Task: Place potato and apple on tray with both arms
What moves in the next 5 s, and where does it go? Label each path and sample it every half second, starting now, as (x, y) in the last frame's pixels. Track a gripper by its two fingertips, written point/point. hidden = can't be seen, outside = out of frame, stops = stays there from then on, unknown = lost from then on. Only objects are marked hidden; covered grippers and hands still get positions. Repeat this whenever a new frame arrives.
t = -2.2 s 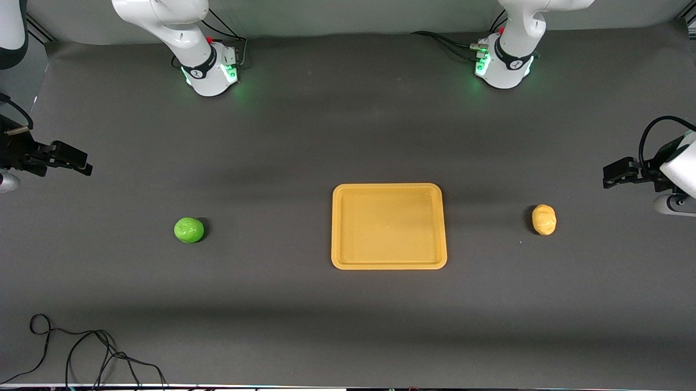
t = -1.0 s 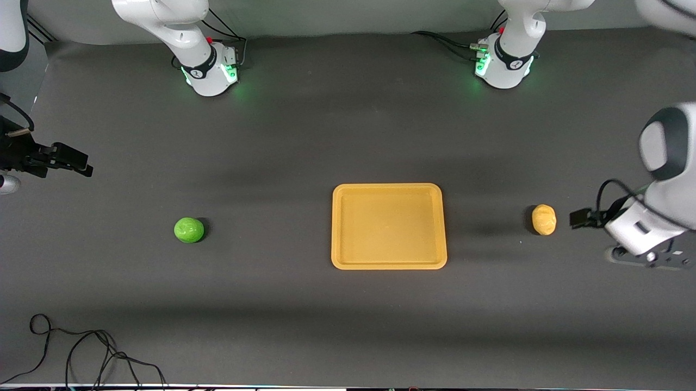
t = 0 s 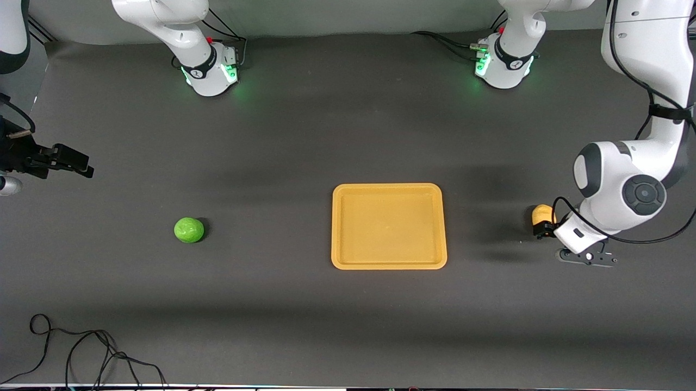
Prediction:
yellow potato: (544, 219) (544, 219) (544, 219) (544, 219) (523, 213) (478, 205) (436, 210) (415, 218) stops
robot's left gripper: (540, 236)/(573, 239) (540, 231)/(571, 234) (534, 226)/(563, 228) (534, 226)/(554, 227) (513, 222)/(533, 222) (470, 213)/(491, 211) (415, 219)/(434, 215) (406, 227)/(424, 222) (406, 229)/(427, 224) (404, 233)/(431, 226) (454, 223)/(489, 218)
robot's right gripper: (49, 174)/(90, 174) (48, 175)/(89, 174) (48, 176)/(89, 175) (49, 177)/(90, 177) (49, 178)/(90, 177) (49, 178)/(91, 177) (50, 178)/(91, 178) (50, 178)/(92, 178) (50, 178)/(91, 178) (51, 178)/(92, 178) (68, 189)/(107, 189)

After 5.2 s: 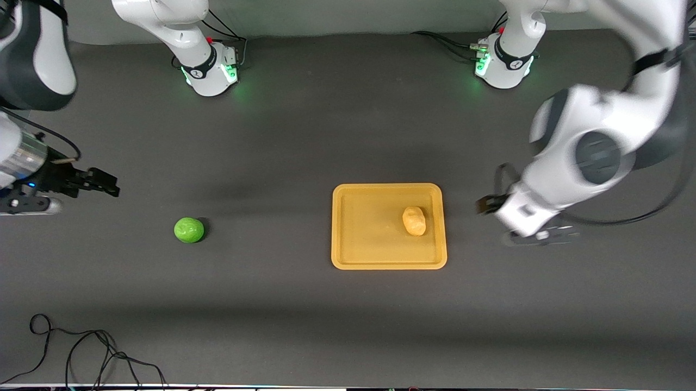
green apple: (189, 229) (189, 229) (189, 229) (189, 229) (188, 229) (166, 228) (171, 225) (250, 217) (350, 212) (371, 218) (372, 220)
robot's left gripper: (490, 209)/(528, 207) (598, 173)/(643, 175) (632, 155)/(678, 157) (634, 151)/(681, 153) (635, 151)/(682, 153) (634, 152)/(681, 153) (634, 154)/(685, 156) stops
robot's right gripper: (79, 194)/(117, 193) (129, 210)/(161, 209) (154, 229)/(183, 228) (167, 235)/(194, 234) (177, 234)/(202, 232) (169, 235)/(192, 233) (139, 235)/(168, 230) (236, 222)/(266, 222) (335, 214)/(362, 218) (358, 220)/(382, 223) (359, 223)/(383, 225)

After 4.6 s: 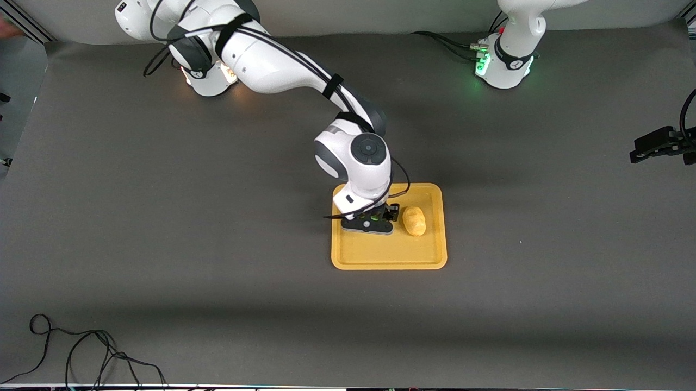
robot's right gripper: (359, 220)/(383, 223) (359, 224)/(382, 226) (357, 226)/(382, 228) (357, 227)/(386, 229) (324, 226)/(359, 230) (214, 217)/(257, 215) (108, 184)/(152, 179) (44, 176)/(88, 174) (31, 183)/(77, 182) (31, 180)/(75, 180) (42, 174)/(83, 175)

